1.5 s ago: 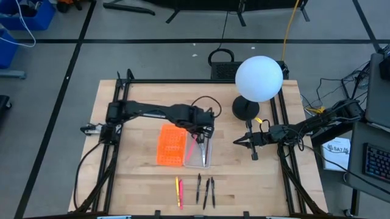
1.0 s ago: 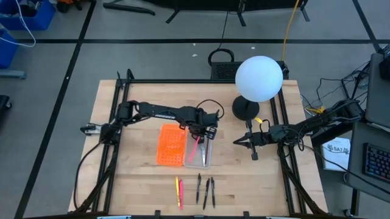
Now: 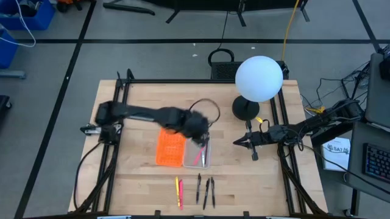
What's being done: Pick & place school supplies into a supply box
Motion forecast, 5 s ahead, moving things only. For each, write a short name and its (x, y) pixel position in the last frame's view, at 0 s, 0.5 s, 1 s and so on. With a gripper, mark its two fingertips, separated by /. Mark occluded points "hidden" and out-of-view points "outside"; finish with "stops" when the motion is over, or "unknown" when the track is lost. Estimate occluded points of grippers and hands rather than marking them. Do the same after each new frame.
robot's left gripper: (193, 133)/(198, 137) (182, 165)/(182, 165) (192, 152)/(192, 152) (177, 129)/(177, 129) (163, 131)/(163, 131) (163, 127)/(163, 127) (162, 129)/(162, 129) stops
robot's right gripper: (232, 142)/(232, 142) (232, 143)/(232, 143) (233, 144)/(233, 144) (233, 144)/(233, 144) (233, 142)/(233, 142) (232, 131)/(232, 131) (220, 138)/(220, 138) (202, 181)/(202, 181) (207, 185)/(208, 185) (206, 183)/(212, 180) (210, 196)/(217, 194)

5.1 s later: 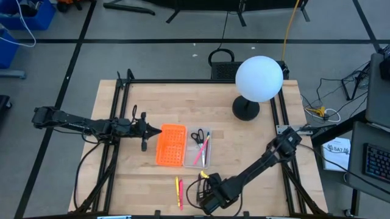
black pen: hidden hidden hidden (204, 165) (195, 143) (198, 143) (196, 143) stops
robot's left gripper: (162, 131)/(162, 132) (162, 131)/(162, 132) (162, 131)/(162, 132) (162, 131)/(162, 132) (162, 129)/(162, 130) (162, 128)/(162, 129) (162, 128)/(162, 129) (162, 129)/(162, 130) (162, 127)/(163, 128) (161, 127)/(162, 128) (160, 123)/(161, 123)
robot's right gripper: (210, 196)/(216, 194) (217, 191)/(222, 189) (216, 190)/(217, 190) (202, 162)/(203, 161) (193, 144)/(194, 144) (197, 143)/(198, 143) (195, 143)/(198, 143) (204, 137)/(204, 135) (225, 130)/(225, 130) (228, 131)/(228, 131) (232, 133)/(232, 133)

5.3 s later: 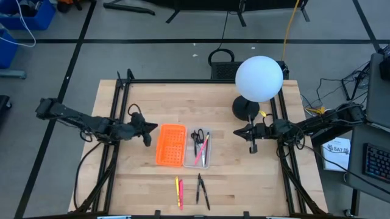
yellow highlighter: (178, 191) (178, 191) hidden hidden hidden hidden hidden hidden hidden hidden (177, 181)
robot's left gripper: (158, 125)/(159, 125) (165, 159)/(165, 159) (181, 189)/(181, 189) (192, 181)/(192, 181) (185, 190)/(187, 190) (176, 196)/(178, 197) (174, 192)/(181, 195) (170, 190)/(176, 193) (167, 193)/(173, 197) (172, 194)/(173, 194) (174, 185)/(175, 186)
robot's right gripper: (233, 133)/(233, 133) (233, 133)/(233, 133) (235, 140)/(235, 140) (241, 151)/(241, 151) stops

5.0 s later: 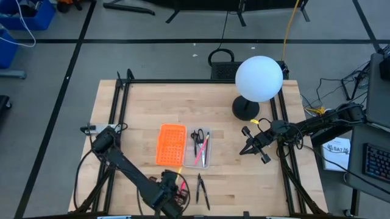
yellow highlighter: (177, 181) (193, 159) (195, 153) (197, 150) (200, 150) stops
robot's left gripper: (174, 185)/(175, 186) (190, 162)/(191, 162) (192, 151)/(193, 151) (193, 155)/(194, 155) (193, 154)/(199, 156) (182, 119)/(186, 123) (167, 125)/(167, 126) (158, 130)/(158, 130) (158, 143)/(158, 143) (158, 140)/(158, 140) (159, 133)/(159, 135)
robot's right gripper: (240, 154)/(240, 154) (240, 154)/(240, 154) (240, 154)/(240, 154) (240, 154)/(240, 154) (240, 155)/(240, 155) (240, 157)/(240, 157) (241, 158)/(241, 158) (238, 152)/(238, 152) (237, 150)/(237, 150) (226, 136)/(226, 136) (199, 163)/(199, 163)

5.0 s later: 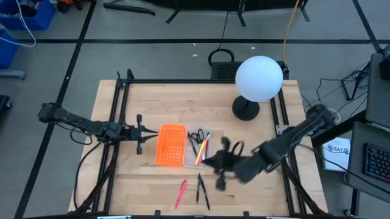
black pen: (205, 194) (205, 194) (205, 194) (205, 194) (206, 194) (207, 195) (207, 195) (208, 195) (209, 195) (215, 190) (231, 187)
robot's right gripper: (202, 161)/(202, 161) (191, 194)/(191, 194) (201, 192)/(202, 191) (201, 192)/(206, 187) (213, 186)/(218, 182) (224, 177)/(229, 173) (210, 184)/(214, 181) (205, 184)/(208, 181) (203, 186)/(206, 183) (221, 185)/(224, 181) (231, 175)/(234, 172)

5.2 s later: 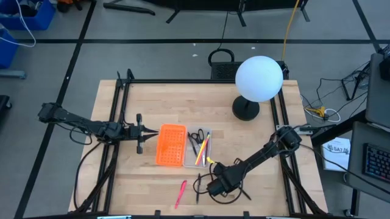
black pen: (241, 188) hidden hidden hidden hidden hidden hidden (230, 165) (212, 151) (197, 142) (195, 144)
robot's right gripper: (230, 176)/(233, 172) (227, 182)/(231, 177) (236, 195)/(240, 191) (233, 197)/(238, 194) (242, 192)/(246, 188) (246, 193)/(251, 190) (248, 189)/(251, 187) (240, 177)/(240, 177) (205, 158)/(205, 158) (193, 152)/(194, 152) (191, 150)/(193, 150)

